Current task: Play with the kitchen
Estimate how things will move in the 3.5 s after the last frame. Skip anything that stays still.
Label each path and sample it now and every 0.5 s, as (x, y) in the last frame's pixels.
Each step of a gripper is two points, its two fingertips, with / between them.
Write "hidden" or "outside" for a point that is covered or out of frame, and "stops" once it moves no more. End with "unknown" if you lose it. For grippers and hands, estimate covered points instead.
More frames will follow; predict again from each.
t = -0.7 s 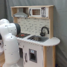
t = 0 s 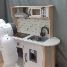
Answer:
white robot gripper: (9, 47)/(6, 52) (8, 45)/(6, 50) (7, 42)/(5, 47) (6, 38)/(4, 44) (5, 36)/(3, 41) (3, 34)/(2, 39) (2, 33)/(1, 38) (0, 33)/(0, 37)

